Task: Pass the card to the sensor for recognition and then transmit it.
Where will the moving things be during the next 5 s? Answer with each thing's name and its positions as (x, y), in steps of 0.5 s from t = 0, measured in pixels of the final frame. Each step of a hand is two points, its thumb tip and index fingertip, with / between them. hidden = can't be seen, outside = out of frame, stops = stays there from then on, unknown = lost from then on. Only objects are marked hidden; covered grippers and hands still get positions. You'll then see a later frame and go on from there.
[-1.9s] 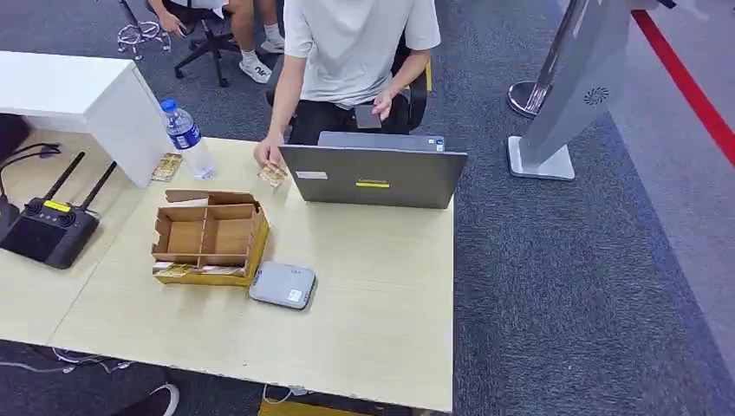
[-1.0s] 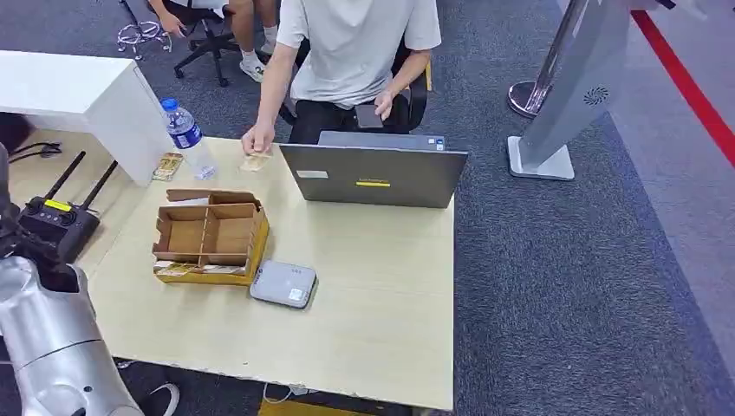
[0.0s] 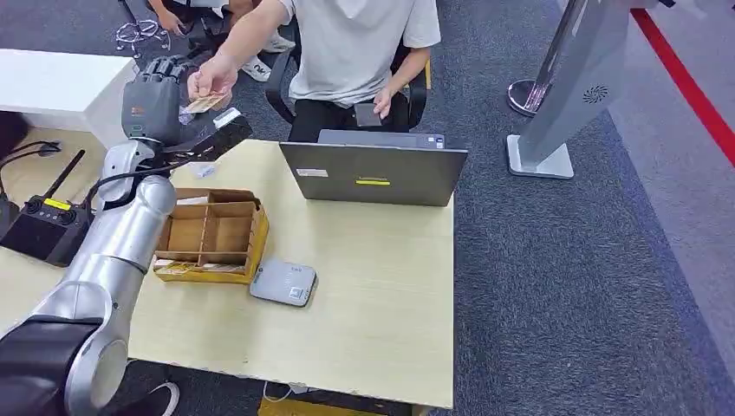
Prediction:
gold patterned card: (203, 103) (210, 109) (232, 146) (242, 216) (257, 261) (281, 268) (286, 268) (291, 207) (278, 131) (280, 108) (279, 122)
robot hand: (197, 106)/(193, 56) (205, 113)/(206, 100) (225, 155)/(226, 144) (240, 222)/(241, 210) (259, 262)/(261, 249) (284, 270)/(289, 257) (286, 271)/(291, 256) (286, 214)/(288, 201) (273, 136)/(274, 121) (277, 116)/(272, 65) (276, 160)/(274, 89)
human hand on the left: (202, 94)/(195, 100) (222, 100)/(221, 110) (278, 129)/(273, 135) (307, 141)/(297, 146) (314, 142)/(301, 148) (316, 142)/(303, 148) (316, 142)/(302, 147) (306, 124)/(299, 135) (299, 113)/(277, 132) (284, 111)/(280, 126) (270, 122)/(281, 132)

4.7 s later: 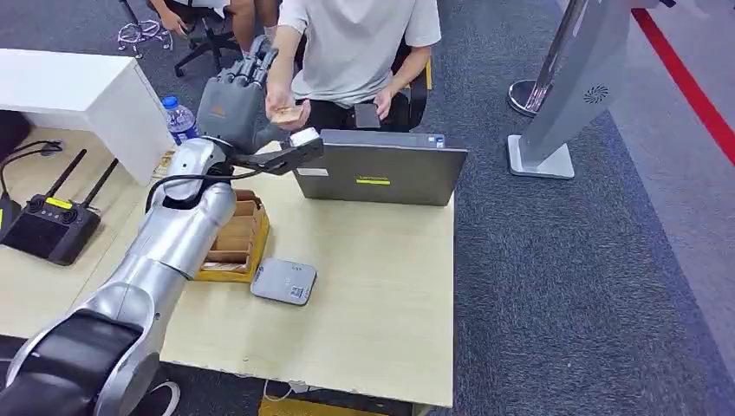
gold patterned card: (286, 114) (275, 128) (264, 142) (255, 153) (257, 154) (257, 155) (257, 156) (258, 157) (260, 157) (270, 170) (275, 175)
pale patterned card: (223, 269) (223, 269) (223, 269) (223, 269) hidden (223, 269) (223, 269) (222, 266) (221, 262) (218, 234) (224, 140)
robot hand: (285, 124)/(276, 49) (270, 184)/(273, 115) (255, 244)/(270, 182) (244, 293)/(268, 236) (246, 301)/(268, 242) (239, 292)/(253, 232) (233, 282)/(241, 222) (230, 275)/(236, 230) (228, 265)/(231, 246) (220, 239)/(220, 226) (221, 144)/(218, 130)
human hand on the left: (276, 113)/(288, 122) (266, 128)/(276, 138) (257, 143)/(263, 155) (249, 155)/(253, 168) (247, 157)/(254, 169) (247, 158)/(254, 170) (247, 159)/(253, 171) (249, 159)/(252, 170) (253, 158)/(251, 169) (256, 155)/(253, 168) (243, 118)/(239, 133)

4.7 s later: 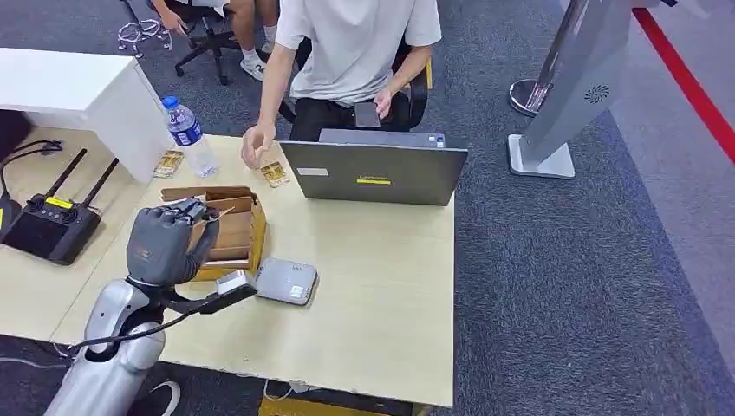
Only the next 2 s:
pale patterned card: (216, 216) (230, 88) (278, 70) (239, 158) (218, 248)
robot hand: (215, 223)/(214, 211) (225, 91)/(222, 76) (273, 97)/(263, 18) (264, 99)/(250, 11) (69, 204)/(49, 159)
human hand on the left: (257, 153)/(254, 167) (233, 94)/(230, 110) (268, 82)/(277, 92) (240, 155)/(234, 163) (229, 236)/(216, 244)

